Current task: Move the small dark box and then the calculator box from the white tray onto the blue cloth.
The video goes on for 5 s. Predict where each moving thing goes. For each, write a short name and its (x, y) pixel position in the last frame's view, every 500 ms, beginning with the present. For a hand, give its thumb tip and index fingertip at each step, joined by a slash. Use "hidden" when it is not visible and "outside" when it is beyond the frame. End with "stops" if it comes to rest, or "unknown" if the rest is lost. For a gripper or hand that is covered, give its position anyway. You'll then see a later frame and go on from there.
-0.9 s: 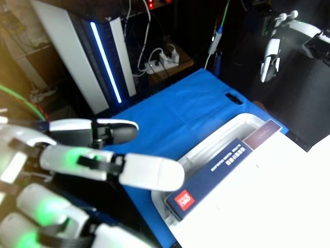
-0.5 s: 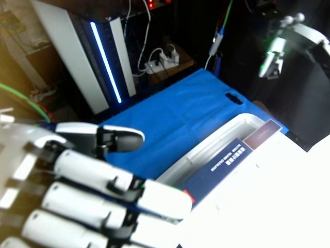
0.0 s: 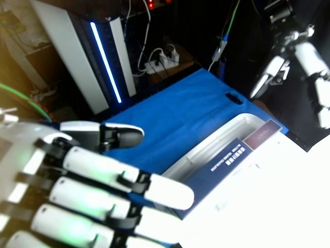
small dark maroon box: (262, 138) (262, 138) (262, 138) (258, 128) (251, 110) (244, 92) (217, 92) (208, 94) (205, 94) stops
left robot hand: (143, 135)/(194, 199) (146, 130)/(201, 189) (146, 127)/(200, 183) (147, 125)/(202, 178) (149, 123)/(204, 173) (151, 121)/(207, 168) (151, 122)/(206, 172) (153, 123)/(209, 170) (153, 124)/(210, 171) (155, 128)/(213, 177) (158, 132)/(216, 184)
right robot hand: (252, 98)/(325, 127) (246, 111)/(311, 143) (243, 119)/(293, 150) (242, 112)/(278, 141) (244, 95)/(267, 122) (246, 79)/(255, 102) (223, 79)/(228, 102) (214, 82)/(217, 105) (211, 83)/(215, 106) (210, 80)/(224, 107) (209, 77)/(233, 108)

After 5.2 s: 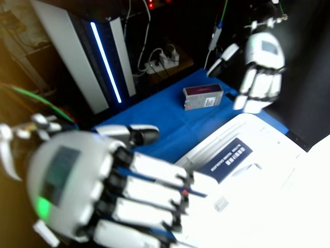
navy and white calculator box: (209, 182) (209, 182) (209, 182) (208, 182) (202, 181) (196, 172) (187, 151) (178, 131) (168, 120) (161, 132) (160, 134)
left robot hand: (159, 133)/(218, 186) (183, 148)/(266, 197) (203, 151)/(277, 211) (199, 155)/(267, 203) (189, 161)/(241, 198) (182, 155)/(222, 182) (179, 132)/(215, 152) (175, 108)/(207, 122) (167, 97)/(196, 110) (160, 114)/(185, 128) (163, 114)/(193, 130)
right robot hand: (208, 75)/(236, 109) (224, 81)/(278, 110) (225, 80)/(281, 107) (223, 75)/(282, 102) (222, 73)/(281, 102) (222, 74)/(279, 103) (223, 79)/(278, 108) (224, 85)/(277, 114) (220, 89)/(270, 119) (218, 88)/(269, 120) (217, 87)/(269, 120)

